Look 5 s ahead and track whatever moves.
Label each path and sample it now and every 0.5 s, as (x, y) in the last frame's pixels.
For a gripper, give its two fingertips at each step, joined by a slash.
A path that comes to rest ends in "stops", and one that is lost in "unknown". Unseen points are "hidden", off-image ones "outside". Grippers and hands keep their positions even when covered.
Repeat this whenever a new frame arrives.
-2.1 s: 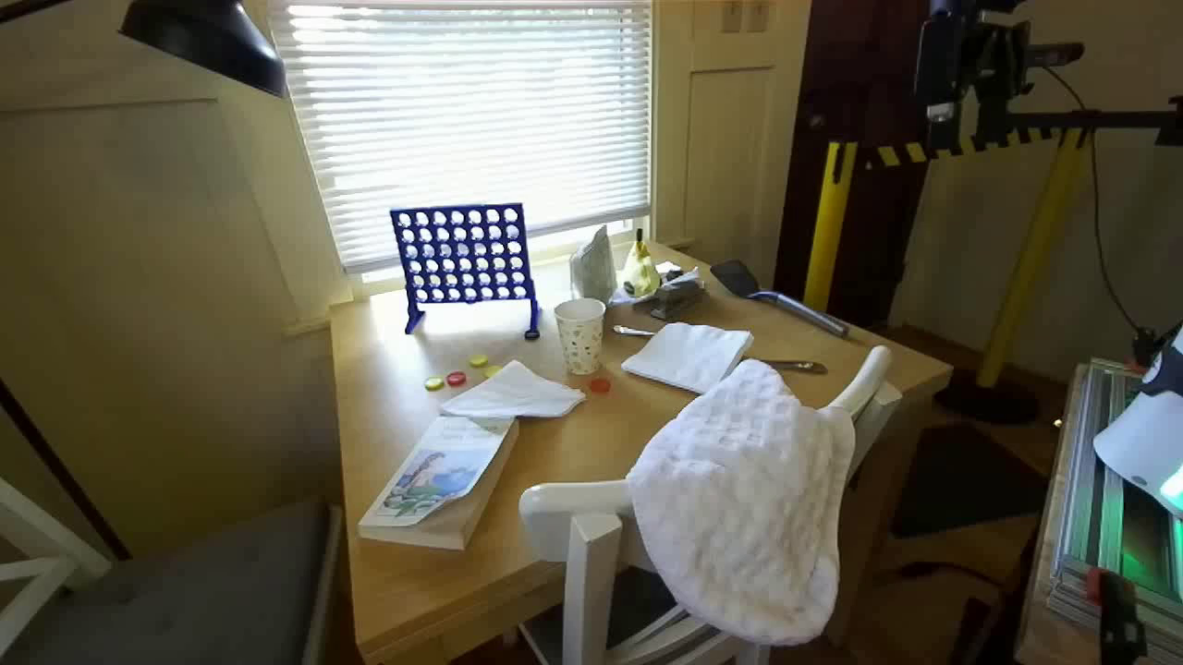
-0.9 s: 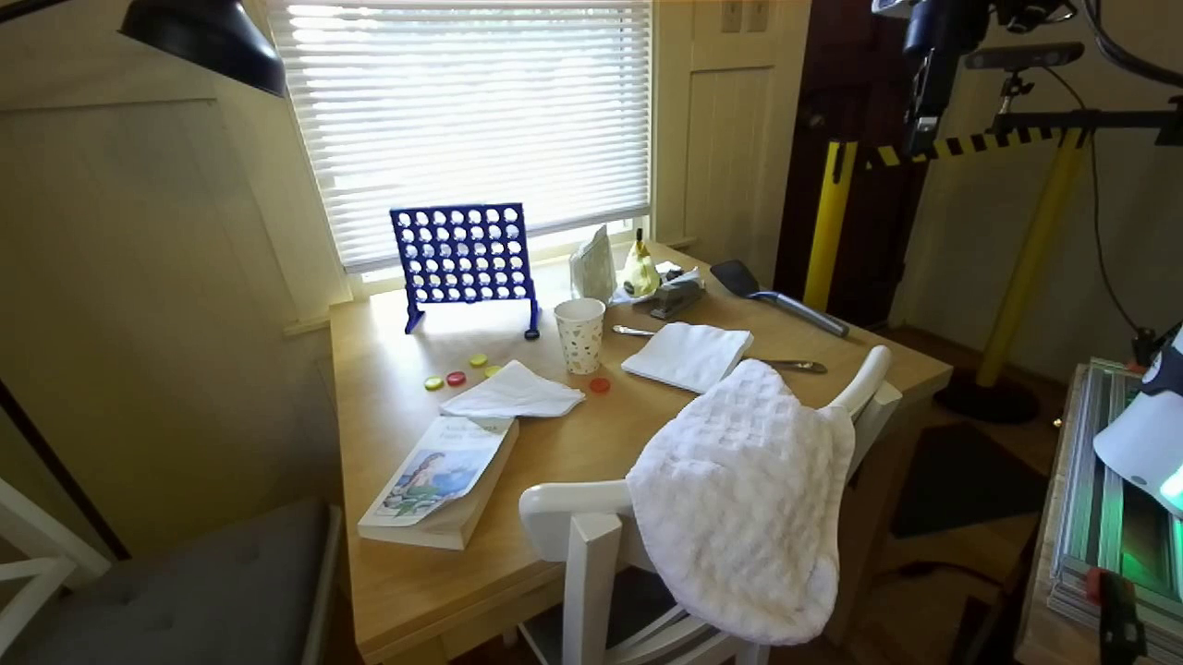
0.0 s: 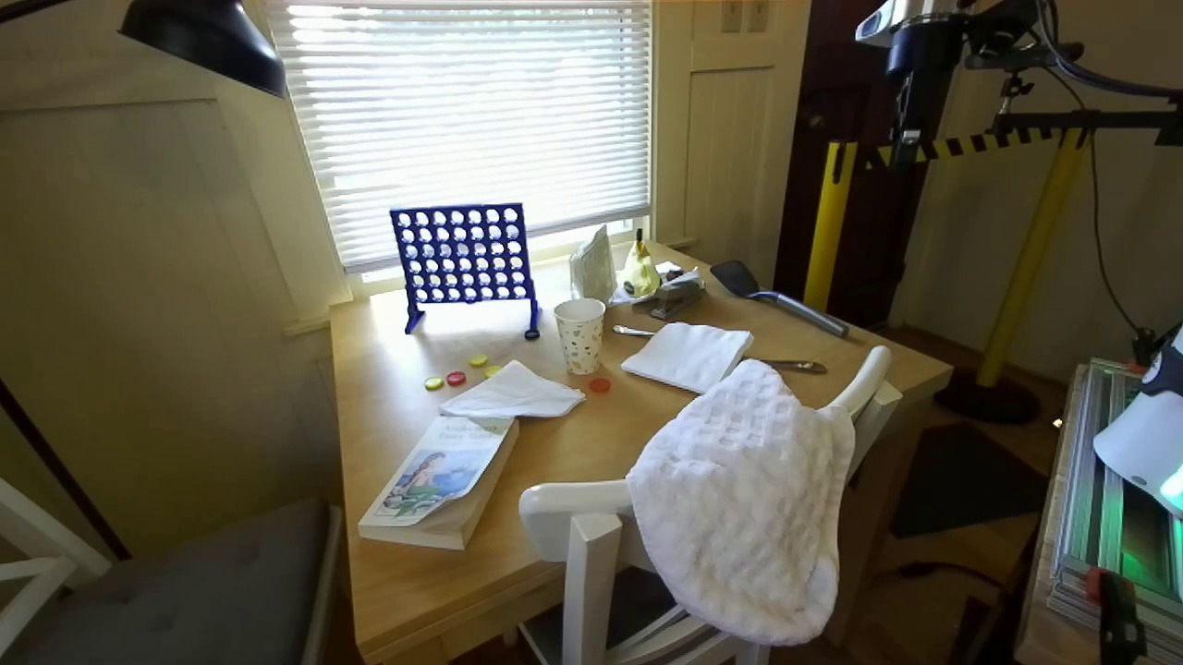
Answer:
gripper: (897, 171)/(904, 165) (856, 164)/(866, 164) (796, 207)/(815, 196) (793, 215)/(813, 201) (771, 256)/(779, 236) (736, 304)/(732, 280) (725, 325)/(717, 302) (722, 331)/(708, 307) (720, 344)/(705, 321) (707, 347)/(696, 329) (700, 349)/(697, 342)

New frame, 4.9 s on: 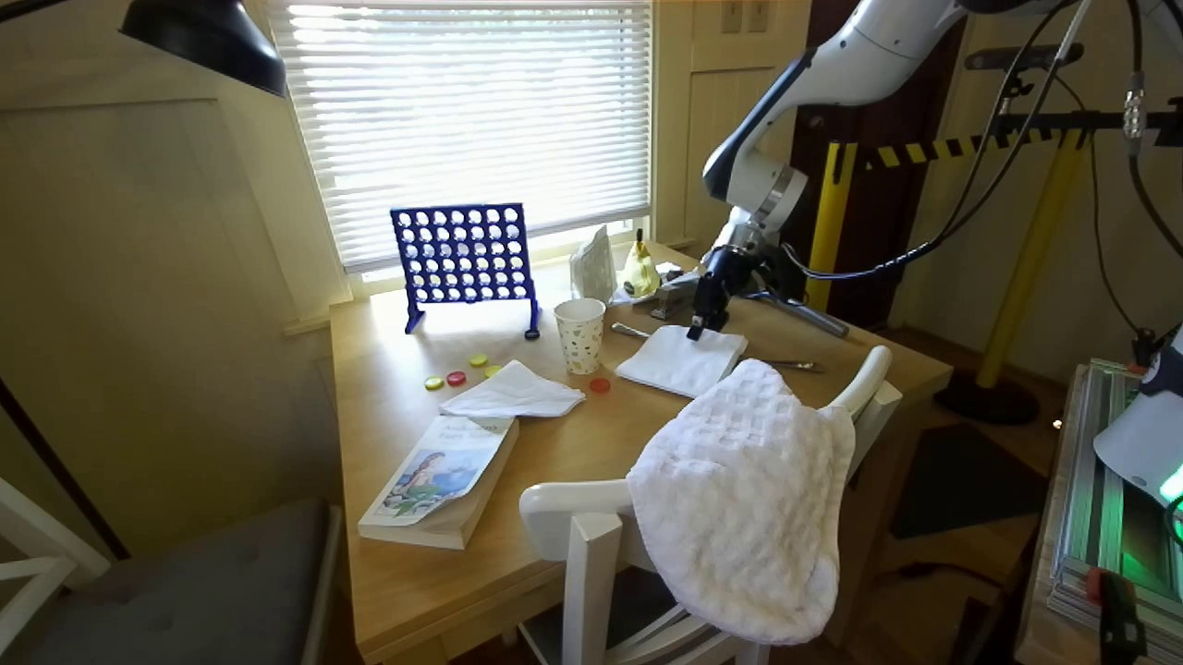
white folded paper napkin: (680, 362) (689, 355) (706, 332) (700, 296) (694, 260) (685, 224) (665, 189) (655, 183) (653, 199) (643, 203) (621, 213)
gripper: (701, 349)/(696, 341) (705, 341)/(705, 339) (718, 308)/(718, 307) (710, 250)/(711, 249) (710, 238)/(711, 237) (699, 197)/(699, 196) (673, 152)/(673, 152) (670, 154)/(669, 155) (663, 178)/(663, 178) (652, 182)/(652, 183) (625, 193)/(625, 194)

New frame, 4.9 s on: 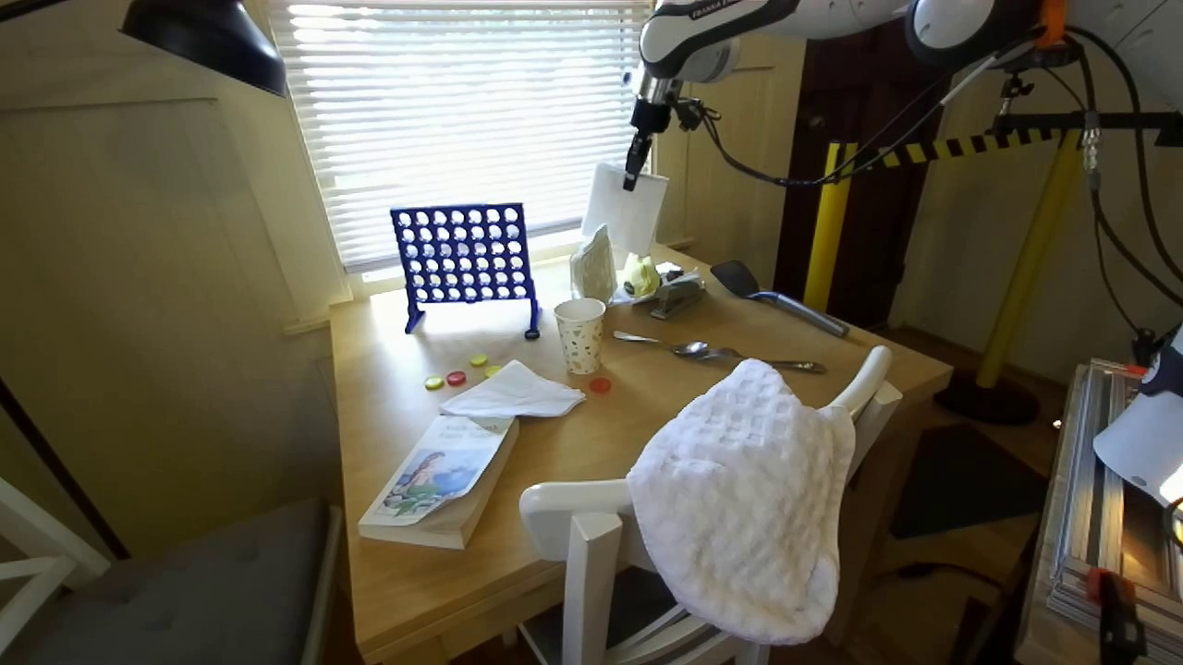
white folded paper napkin: (623, 212) (615, 218) (610, 240) (603, 252) stops
gripper: (631, 188)/(631, 189) (624, 193)/(623, 193) (608, 225)/(608, 225) (615, 237)/(613, 240) (611, 220)/(607, 230) (599, 196)/(594, 209) (566, 210)/(574, 220) (560, 213)/(570, 223) (542, 196)/(550, 214) (525, 199)/(532, 218) (518, 200)/(521, 211)

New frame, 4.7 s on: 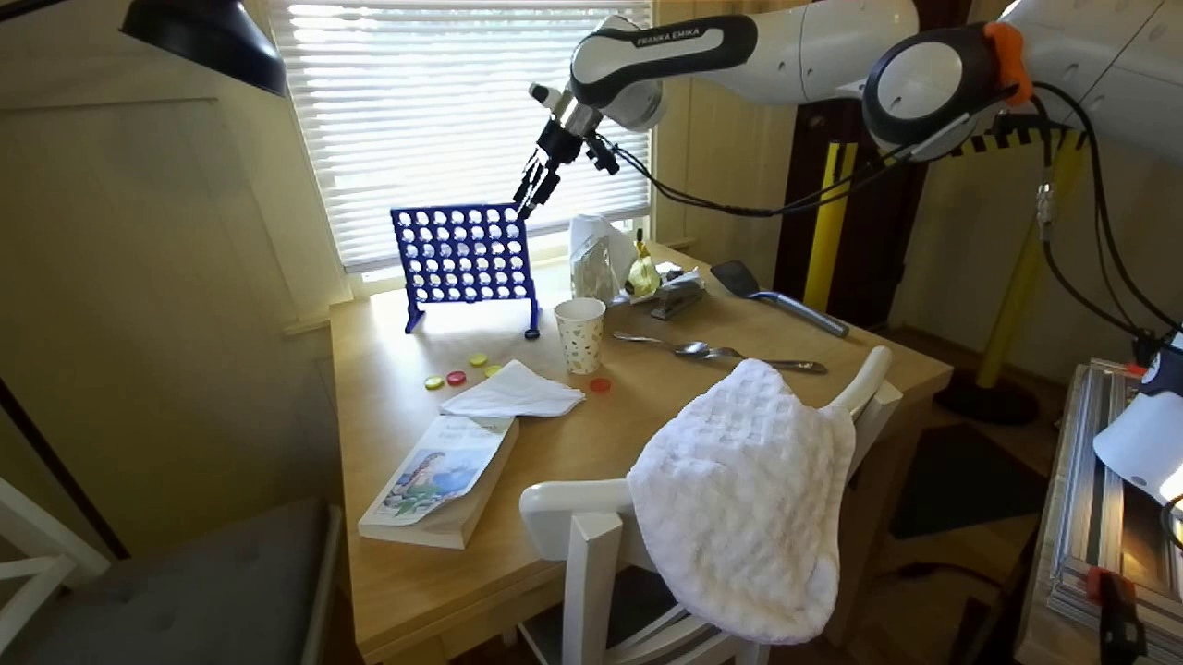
gripper: (520, 202)/(525, 218) (520, 199)/(520, 205) (520, 201)/(519, 204) (511, 171)/(512, 173) (512, 164)/(514, 167) (534, 203)/(536, 206) (537, 210)/(541, 214) (541, 213)/(551, 221) (543, 233)/(551, 238) (544, 236)/(548, 238) (533, 208)/(537, 211)

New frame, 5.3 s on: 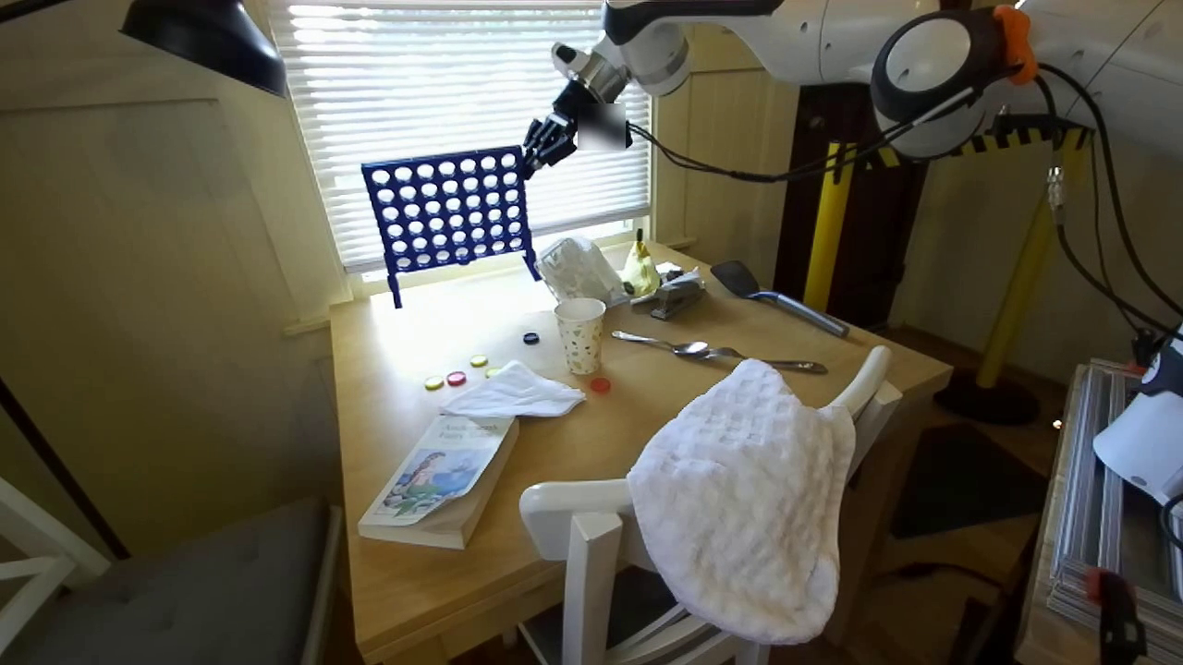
white folded paper napkin: (582, 272) (571, 292) stops
blue Connect Four grid: (451, 216) (447, 181) (464, 177) (492, 177) (501, 185) (510, 178) (547, 155) (592, 162) (644, 191) (685, 215) (688, 226)
silver napkin holder: (579, 279) (552, 309) stops
gripper: (522, 176)/(526, 179) (520, 143)/(525, 146) (536, 136)/(541, 138) (561, 129)/(567, 130) (564, 136)/(570, 137) (571, 130)/(577, 131) (610, 110)/(617, 111) (647, 116)/(655, 115) (688, 143)/(697, 140) (716, 158)/(726, 154) (714, 167)/(724, 165)

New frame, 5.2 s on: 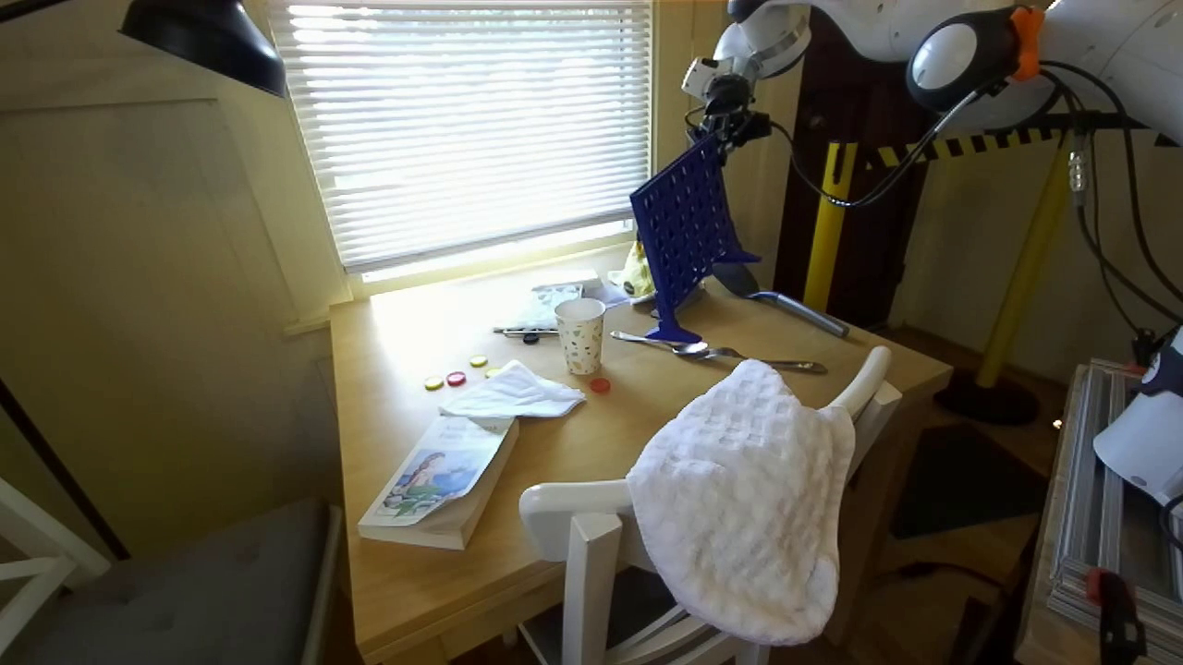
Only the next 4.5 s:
blue Connect Four grid: (689, 231) (680, 241) (677, 248) (673, 255) (675, 267) (675, 274) (660, 279) (651, 277) stops
gripper: (713, 169)/(723, 166) (704, 177)/(714, 177) (701, 183)/(711, 183) (696, 192)/(706, 191) (697, 208)/(707, 205) (699, 217)/(709, 215) (687, 221)/(697, 220) (680, 221)/(690, 221) stops

